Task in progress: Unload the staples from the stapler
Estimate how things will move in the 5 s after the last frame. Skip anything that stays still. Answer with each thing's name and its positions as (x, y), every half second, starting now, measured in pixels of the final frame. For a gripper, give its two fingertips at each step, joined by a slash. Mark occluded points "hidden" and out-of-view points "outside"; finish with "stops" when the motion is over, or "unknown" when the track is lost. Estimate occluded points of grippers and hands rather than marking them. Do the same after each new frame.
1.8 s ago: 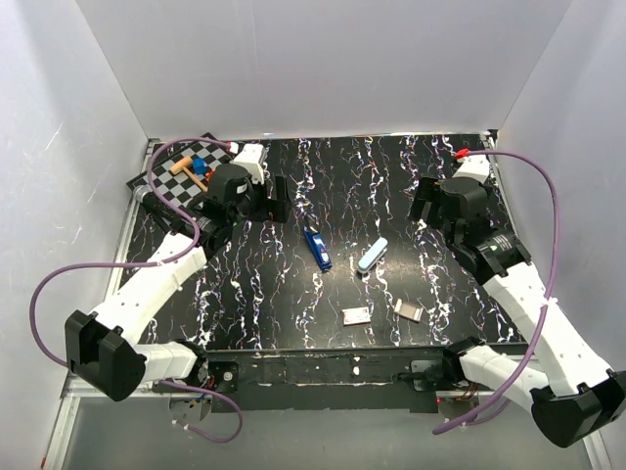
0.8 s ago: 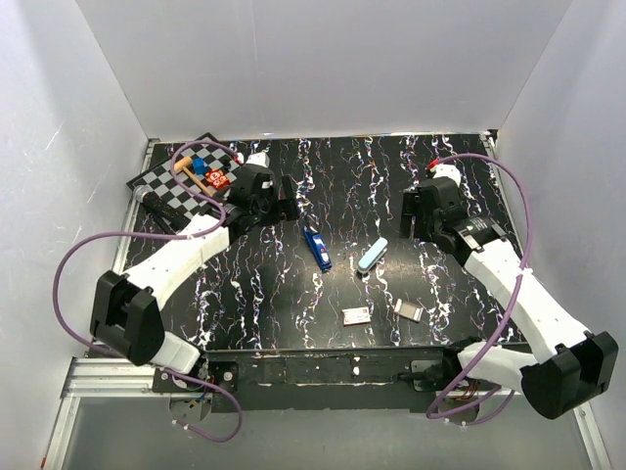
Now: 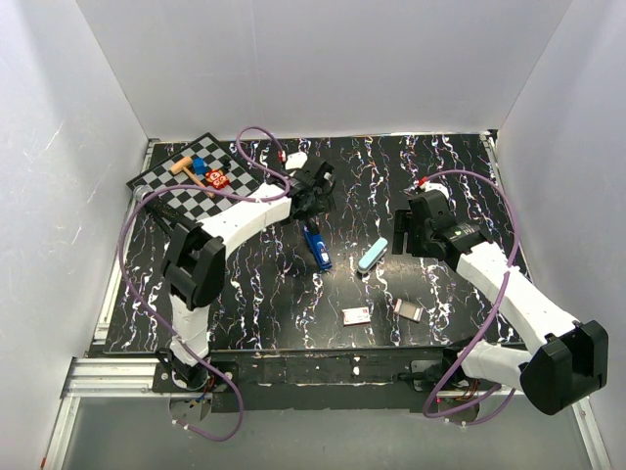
dark blue stapler: (317, 248) (317, 248) (317, 248) (316, 249) (308, 253) (294, 258) (285, 271) (282, 280) stops
robot's left gripper: (294, 219)/(324, 209) (296, 227)/(324, 219) (301, 229)/(321, 224) (310, 227)/(316, 225) (305, 232)/(312, 232) (300, 231)/(307, 235) (292, 253)/(297, 259) (296, 263)/(301, 269) (297, 265)/(307, 279) (296, 259)/(307, 273) (293, 261)/(301, 272)
robot's right gripper: (397, 245)/(429, 247) (394, 245)/(426, 247) (393, 246)/(424, 248) (393, 247)/(424, 249) (395, 246)/(427, 249) (392, 248)/(422, 248) (377, 258)/(406, 255) (375, 264)/(405, 260) (374, 266)/(404, 261) (377, 270)/(408, 266) (370, 269)/(401, 264)

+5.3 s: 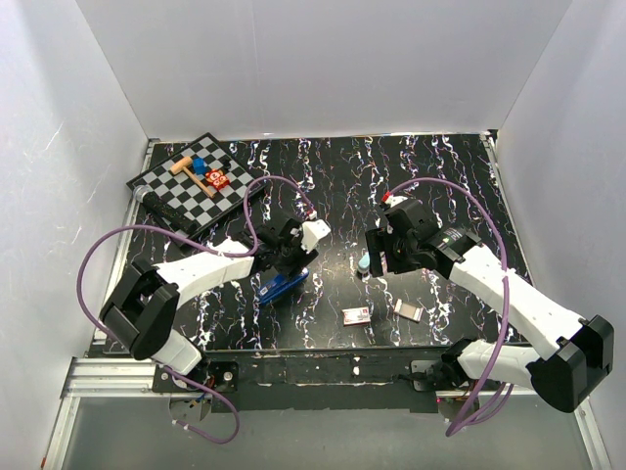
dark blue stapler: (282, 285) (286, 283) (294, 280) (309, 284) (316, 294) (319, 297) (319, 297) (318, 299) (319, 306) (317, 300) (315, 287)
robot's left gripper: (294, 263)/(300, 272) (295, 268)/(299, 274) (300, 266)/(304, 272) (312, 270)/(314, 277) (318, 280)/(319, 289) (320, 284)/(320, 292) (320, 282)/(319, 291) (319, 286)/(318, 294) (314, 288)/(314, 297) (316, 284)/(316, 292) (315, 271)/(317, 279)
robot's right gripper: (370, 269)/(401, 264) (372, 269)/(402, 262) (364, 269)/(388, 257) (341, 280)/(356, 253) (334, 283)/(340, 253) (328, 294)/(331, 266) (325, 294)/(327, 272) (326, 289)/(326, 288) (336, 301)/(336, 298) (328, 294)/(329, 287) (333, 280)/(339, 262)

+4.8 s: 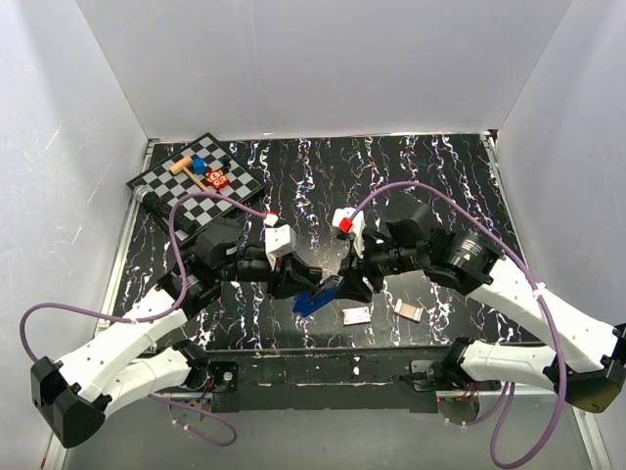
dark blue stapler: (316, 293) (314, 275) (309, 264) (306, 260) (303, 258) (299, 258) (296, 256) (290, 250) (290, 249) (286, 254) (283, 256)
robot's left gripper: (316, 276)/(317, 285) (310, 259)/(313, 267) (305, 246)/(309, 253) (303, 242)/(308, 248) (300, 237)/(305, 243) (294, 230)/(301, 236) (291, 220)/(298, 225) (285, 205)/(292, 209) (286, 194)/(293, 198) (288, 195)/(296, 198) (292, 194)/(300, 197)
robot's right gripper: (333, 295)/(338, 274) (327, 245)/(327, 245) (318, 234)/(318, 234) (309, 234)/(309, 234) (310, 235)/(310, 235) (308, 235)/(308, 235) (307, 235)/(307, 235) (301, 236)/(301, 236) (294, 244)/(294, 244) (288, 252)/(288, 252) (285, 257)/(285, 257)

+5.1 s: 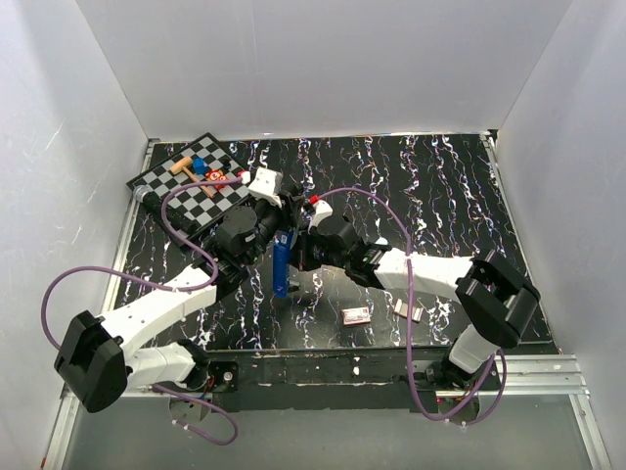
dark blue stapler: (283, 257) (283, 254) (282, 251) (277, 253) (277, 254) (279, 254) (283, 254) (290, 257) (298, 262) (310, 279) (318, 281)
robot's left gripper: (294, 193)/(302, 195) (296, 188)/(304, 191) (280, 187)/(288, 190) (268, 196)/(276, 199) (270, 197)/(277, 201) (270, 195)/(277, 198) (273, 203)/(280, 206) (281, 219)/(287, 223) (297, 238)/(301, 245) (314, 261)/(315, 270) (320, 268)/(319, 277)
robot's right gripper: (284, 258)/(284, 258) (286, 260)/(286, 260) (294, 251)/(294, 251) (321, 244)/(321, 244) (320, 274)/(320, 274) (297, 288)/(297, 288) (305, 268)/(305, 268) (314, 244)/(314, 244) (337, 243)/(337, 243) (331, 280)/(331, 280) (322, 286)/(322, 286)

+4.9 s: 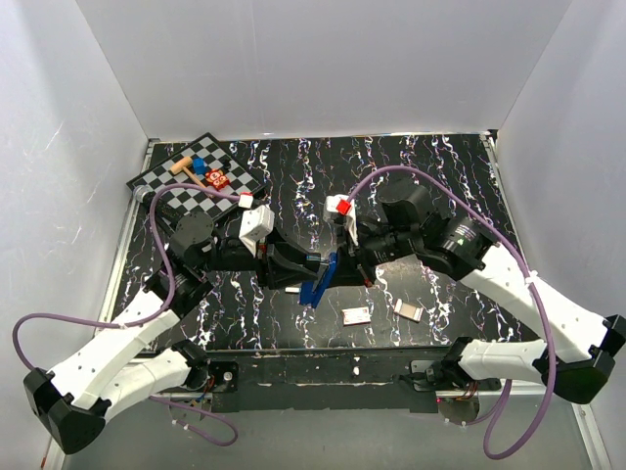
dark blue stapler: (318, 279) (318, 291) (324, 288) (321, 239) (304, 197) (291, 190) (283, 207) (283, 214) stops
robot's left gripper: (319, 266)/(319, 275) (324, 278)/(322, 287) (325, 274)/(323, 284) (317, 229)/(321, 237) (298, 183)/(305, 186) (288, 177)/(295, 179) (284, 191)/(291, 193) (282, 190)/(295, 195) (277, 173)/(305, 184) (304, 176)/(331, 190) (341, 203)/(367, 219)
robot's right gripper: (322, 284)/(322, 284) (322, 296)/(322, 296) (329, 291)/(329, 291) (357, 254)/(357, 254) (367, 256)/(367, 256) (366, 260)/(366, 260) (364, 263)/(364, 263) (362, 265)/(365, 264) (362, 266)/(370, 262) (372, 257)/(395, 252) (401, 241)/(427, 244)

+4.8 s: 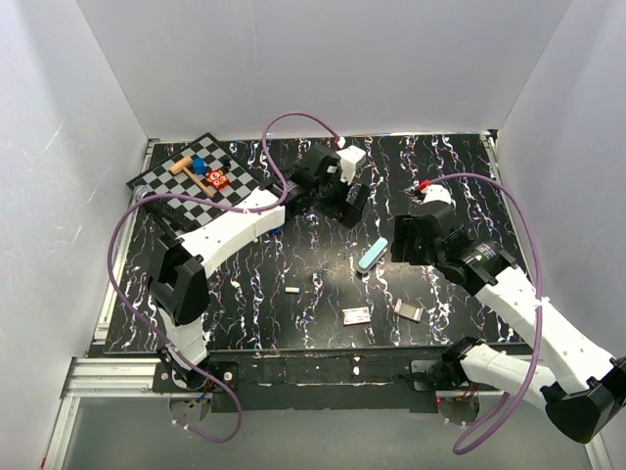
light blue stapler: (373, 255) (373, 255) (373, 255) (373, 255) (373, 255) (371, 255) (364, 255) (347, 244) (334, 265) (328, 280) (326, 285)
robot's left gripper: (333, 201)/(360, 217) (352, 211)/(377, 228) (360, 233)/(385, 252) (366, 234)/(392, 253) (370, 239)/(388, 252) (377, 243)/(383, 247) (370, 242)/(376, 247) (353, 230)/(359, 235) (343, 251)/(345, 258) (339, 272)/(339, 279) (337, 274)/(337, 281)
robot's right gripper: (392, 247)/(418, 248) (412, 245)/(440, 251) (418, 246)/(446, 254) (420, 246)/(447, 255) (420, 249)/(447, 257) (420, 248)/(445, 257) (418, 247)/(442, 253) (399, 247)/(419, 246) (363, 262)/(375, 250) (355, 273)/(363, 255) (344, 283)/(350, 265)

